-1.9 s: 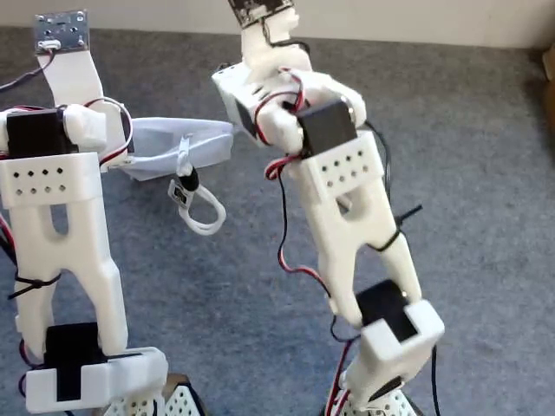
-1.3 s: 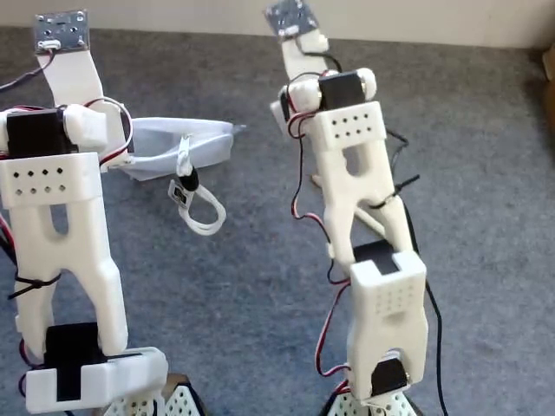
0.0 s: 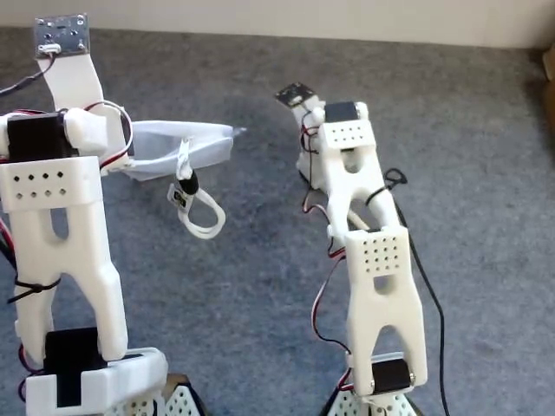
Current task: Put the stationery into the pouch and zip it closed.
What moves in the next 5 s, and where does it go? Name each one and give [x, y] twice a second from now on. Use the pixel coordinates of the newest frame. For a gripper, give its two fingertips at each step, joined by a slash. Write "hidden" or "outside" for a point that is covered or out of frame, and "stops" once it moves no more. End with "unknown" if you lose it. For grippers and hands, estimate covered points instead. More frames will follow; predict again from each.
cream pen: [348, 210] [335, 207] [332, 211] [304, 215] [281, 202] [283, 194] [286, 186] [281, 172] [265, 151] [214, 138] [158, 130]
right gripper: [315, 188]/[335, 174] [310, 183]/[319, 177] [302, 180]/[310, 174] [277, 176]/[287, 171] [272, 151]/[284, 149] [273, 138]/[286, 136] [277, 128]/[292, 127] [281, 125]/[298, 125] [278, 121]/[300, 119] [226, 116]/[252, 112] [135, 113]/[156, 101]

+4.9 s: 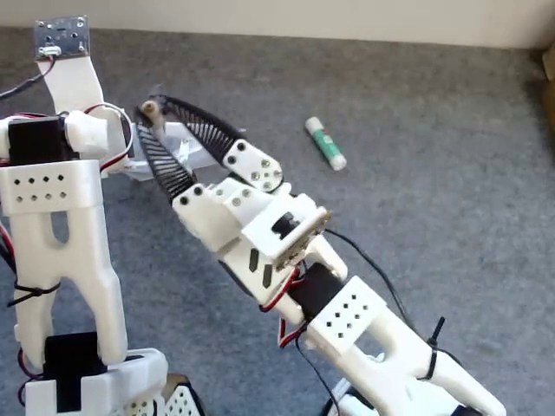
cream pen: [159, 127] [156, 140] [154, 150] hidden hidden hidden hidden hidden hidden hidden hidden
right gripper: [138, 111]/[160, 98] [125, 122]/[143, 114] [127, 145]/[140, 131] [130, 147]/[151, 117] [163, 119]/[193, 89] [214, 75]/[250, 57] [257, 46]/[292, 40] [278, 40]/[314, 40] [281, 77]/[317, 70] [301, 119]/[333, 107] [308, 146]/[336, 134]

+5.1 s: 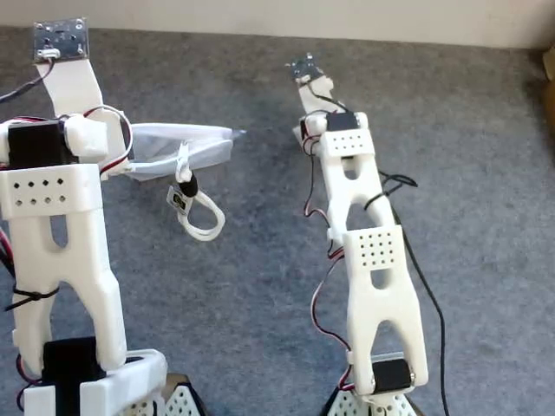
green and white glue stick: hidden [317, 168] [310, 181] [308, 186] [306, 189] [302, 194] [300, 187] [306, 198] [297, 204] [243, 149] [174, 94]
right gripper: [309, 151]/[336, 139] [305, 160]/[331, 147] [297, 175]/[320, 161] [295, 183]/[313, 170] [292, 186]/[307, 175] [289, 188]/[302, 179] [286, 180]/[300, 172] [289, 187]/[304, 178] [276, 184]/[294, 175] [222, 133]/[244, 123] [150, 78]/[178, 65]

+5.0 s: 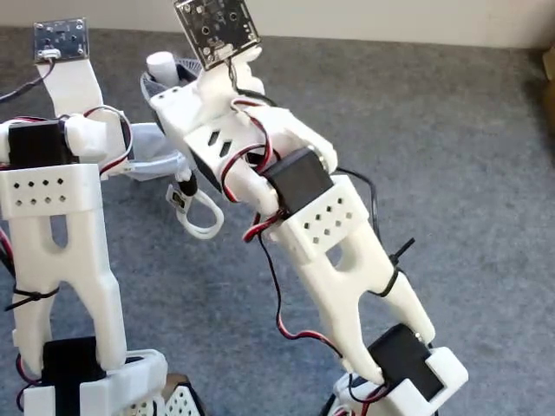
translucent zipper pouch: [173, 150] [173, 152] [172, 153] [175, 157] [178, 160] [179, 162] [181, 162] [179, 159] stops
green and white glue stick: [174, 94] [153, 110] [149, 106] [161, 125] [170, 142] [176, 163] [176, 166] [170, 163] stops
right gripper: [150, 78]/[178, 65] [127, 102]/[153, 88] [122, 96]/[148, 81] [138, 119]/[163, 101] [153, 140]/[180, 122] [164, 165]/[186, 148] [165, 176]/[189, 149] [184, 192]/[211, 156] [182, 222]/[212, 184] [184, 203]/[218, 175] [187, 187]/[215, 172]

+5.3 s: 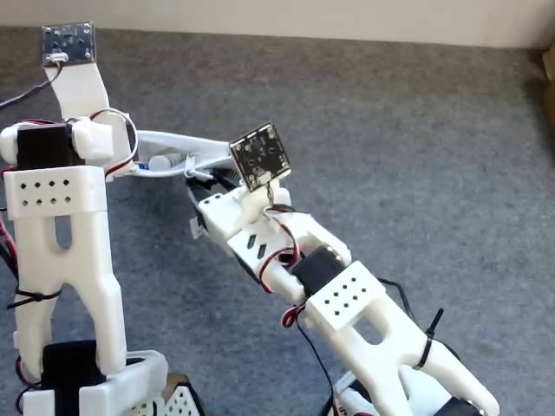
translucent zipper pouch: [179, 154] [185, 165] [212, 166] [277, 182] [297, 214] [315, 192] [327, 176] [328, 170] [328, 167] [328, 162] [329, 157]
green and white glue stick: [167, 161] [168, 166] [216, 166] hidden hidden hidden [302, 172] hidden [309, 154] stops
left gripper: [126, 158]/[134, 156] [134, 159]/[141, 157] [176, 154]/[184, 154] [252, 176]/[258, 181] [269, 194]/[274, 200] [265, 186]/[270, 192] [264, 186]/[269, 192] [269, 194]/[274, 200] [275, 188]/[281, 193] [278, 183]/[284, 188] [281, 178]/[286, 183]
right gripper: [190, 179]/[211, 173] [219, 218]/[232, 205] [243, 260]/[254, 247] [255, 285]/[266, 274] [255, 285]/[266, 274] [283, 256]/[296, 247] [306, 232]/[320, 226] [319, 219]/[333, 215] [321, 213]/[336, 208] [326, 202]/[341, 197] [331, 191]/[346, 185]

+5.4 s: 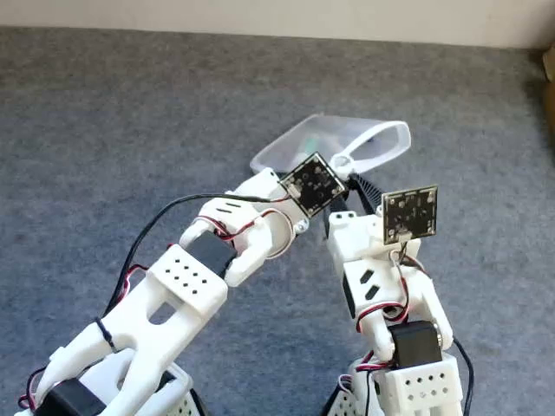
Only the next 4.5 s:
translucent zipper pouch: [330, 153] [330, 153] [332, 154] [313, 150] [281, 145] [279, 147] [279, 147] [279, 149] [282, 155] [284, 158]
left gripper: [283, 174]/[289, 179] [284, 174]/[290, 179] [286, 174]/[292, 179] [264, 171]/[271, 176] [228, 170]/[235, 174] [225, 174]/[232, 179] [224, 174]/[231, 178] [224, 176]/[231, 180] [228, 180]/[234, 185] [231, 180]/[238, 185]
right gripper: [336, 182]/[350, 176] [354, 168]/[372, 167] [367, 161]/[386, 162] [386, 155]/[401, 157] [399, 156]/[407, 157] [354, 181]/[375, 175] [287, 200]/[326, 184] [285, 179]/[313, 167] [309, 171]/[321, 166] [322, 170]/[335, 166]

